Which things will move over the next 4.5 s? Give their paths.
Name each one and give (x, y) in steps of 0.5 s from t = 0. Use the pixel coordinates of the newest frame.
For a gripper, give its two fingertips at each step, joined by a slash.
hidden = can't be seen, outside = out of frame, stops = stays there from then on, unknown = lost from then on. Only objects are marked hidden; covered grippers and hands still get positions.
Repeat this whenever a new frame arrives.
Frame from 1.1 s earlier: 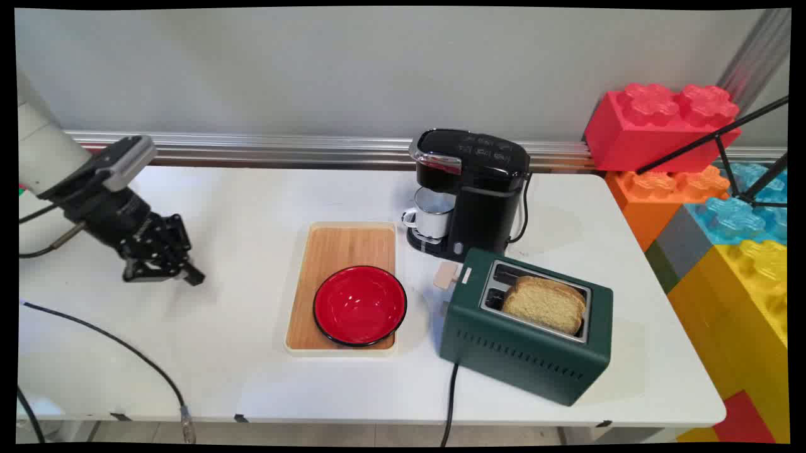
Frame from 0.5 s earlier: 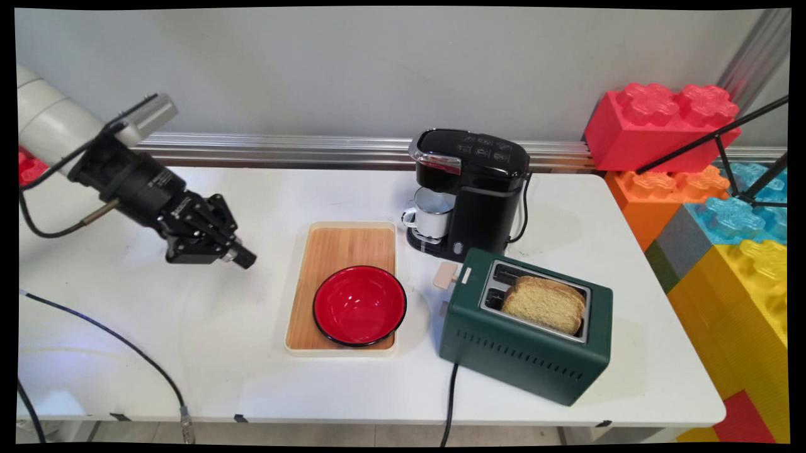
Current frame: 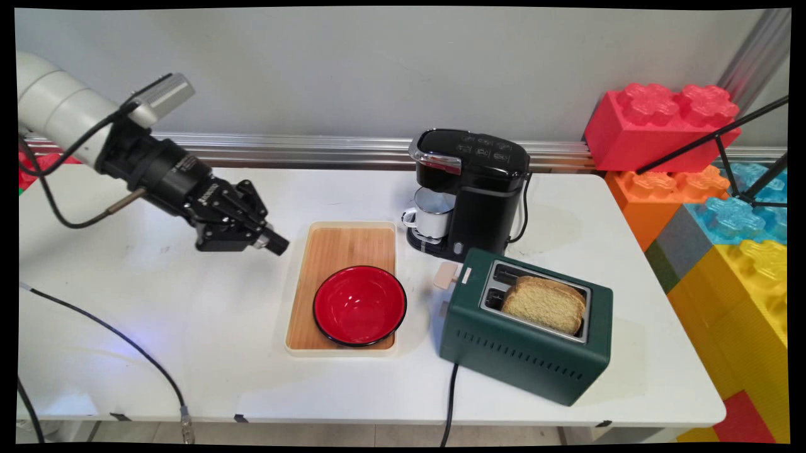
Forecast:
beige toaster lever: (445, 276) (445, 276) (445, 276) (445, 276) (445, 276) (443, 278) (441, 286) (440, 290) (438, 293) (437, 296)
slice of bread: (542, 308) (542, 308) (542, 308) (542, 308) (542, 308) (540, 309) (538, 316) (537, 319) stops
slice of bread: (548, 299) (548, 299) (548, 299) (548, 299) (548, 299) (547, 301) (543, 308) (542, 311) stops
black robot gripper: (280, 253)/(286, 244) (344, 255)/(350, 246) (403, 257)/(409, 248) (433, 260)/(439, 252) (445, 268)/(450, 260) (447, 275)/(452, 268) (443, 282)/(448, 275) (441, 286)/(446, 278) (439, 289)/(445, 282) (438, 292)/(445, 284)

